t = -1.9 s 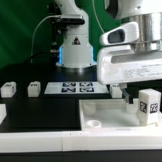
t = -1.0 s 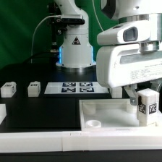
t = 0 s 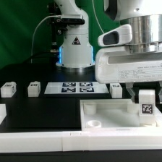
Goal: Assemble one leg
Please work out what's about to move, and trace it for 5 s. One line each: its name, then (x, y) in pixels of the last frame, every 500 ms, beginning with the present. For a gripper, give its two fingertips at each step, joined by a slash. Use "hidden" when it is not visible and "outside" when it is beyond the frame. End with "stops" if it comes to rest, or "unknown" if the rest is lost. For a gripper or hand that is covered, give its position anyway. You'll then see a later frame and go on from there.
gripper: (140, 103)/(155, 103) (143, 102)/(155, 103) (145, 101)/(156, 103) (133, 102)/outside (133, 104)/outside (135, 105)/(158, 100) (139, 104)/(152, 101) (140, 104)/(151, 102) (141, 103)/(155, 102) (142, 102)/(155, 104) (146, 102)/(153, 104)

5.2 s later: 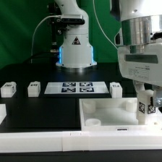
gripper: (146, 102)/(153, 104) (134, 102)/(161, 105) (129, 104)/outside (130, 105)/(158, 102) (135, 105)/(151, 102) (137, 105)/(149, 103) (138, 104)/(153, 104) (143, 102)/(155, 103) (146, 101)/(153, 103) (141, 100)/(159, 104) (133, 101)/outside

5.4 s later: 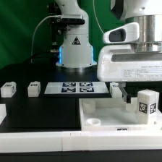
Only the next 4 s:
white table leg with tags: (148, 108) (148, 108) (147, 108) (143, 109) (143, 108) (139, 108) (127, 107) (125, 106) (125, 106)
white square tabletop: (120, 116) (120, 116) (119, 116) (117, 115) (117, 115) (115, 114) (106, 111) (104, 111) (104, 111)
gripper: (131, 103)/outside (131, 104)/(157, 102) (131, 105)/(154, 102) (137, 104)/(148, 103) (136, 104)/(150, 103) (134, 103)/(148, 104) (120, 101)/(132, 104) (116, 99)/(138, 107) (116, 99)/(138, 107)

